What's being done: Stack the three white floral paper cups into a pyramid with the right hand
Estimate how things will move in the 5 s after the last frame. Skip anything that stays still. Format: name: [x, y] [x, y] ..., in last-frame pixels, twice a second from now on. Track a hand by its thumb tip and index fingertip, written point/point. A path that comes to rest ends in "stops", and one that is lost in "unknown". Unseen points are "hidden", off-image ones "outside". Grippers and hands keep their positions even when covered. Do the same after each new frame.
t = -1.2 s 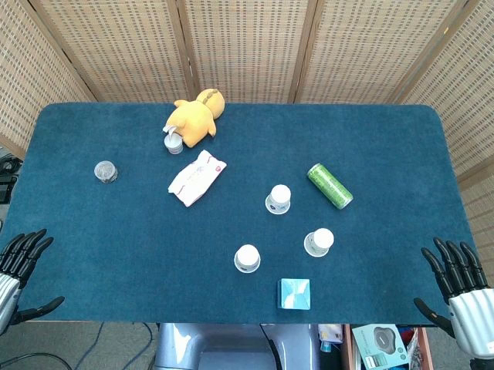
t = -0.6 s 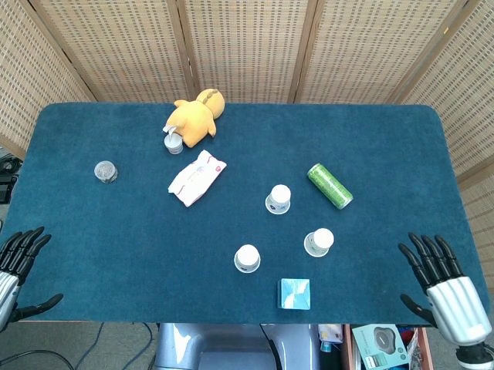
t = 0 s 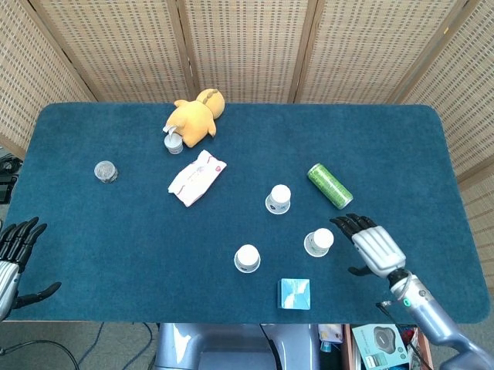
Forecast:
white floral paper cup: [319, 242] [319, 242] [318, 239] [313, 217] [307, 204] [303, 199] stops
white floral paper cup: [247, 258] [247, 258] [247, 258] [247, 258] [247, 258] [247, 258] [247, 258] [247, 258] [247, 258] [247, 259] [252, 244]
left robot hand: [61, 284]/[46, 225] [63, 278]/[50, 220] [65, 277]/[54, 219] stops
right robot hand: [349, 269]/[331, 220] [329, 257]/[318, 225] [324, 248]/[316, 224] [319, 227]/[311, 202] [313, 214]/[305, 188] [312, 215]/[299, 184] [298, 239]/[276, 202] [282, 269]/[248, 225] [269, 271]/[240, 237] [263, 269]/[242, 243] [266, 254]/[253, 230]

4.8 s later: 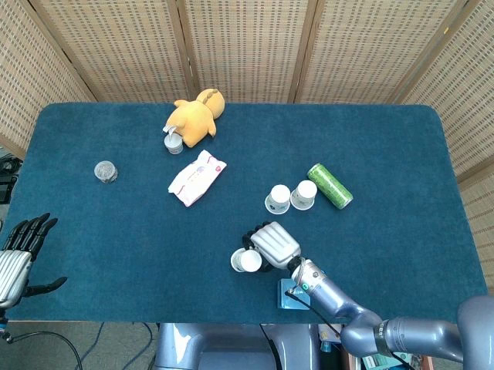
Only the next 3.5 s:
white floral paper cup: [246, 261] [260, 219] [304, 184] [303, 188] stops
right robot hand: [261, 269]/[245, 247] [275, 232]/[264, 206] [314, 197]/[311, 171] [313, 200]/[309, 174] [309, 200]/[306, 175] [306, 200]/[300, 170] [313, 199]/[305, 160] [370, 238]/[366, 184]

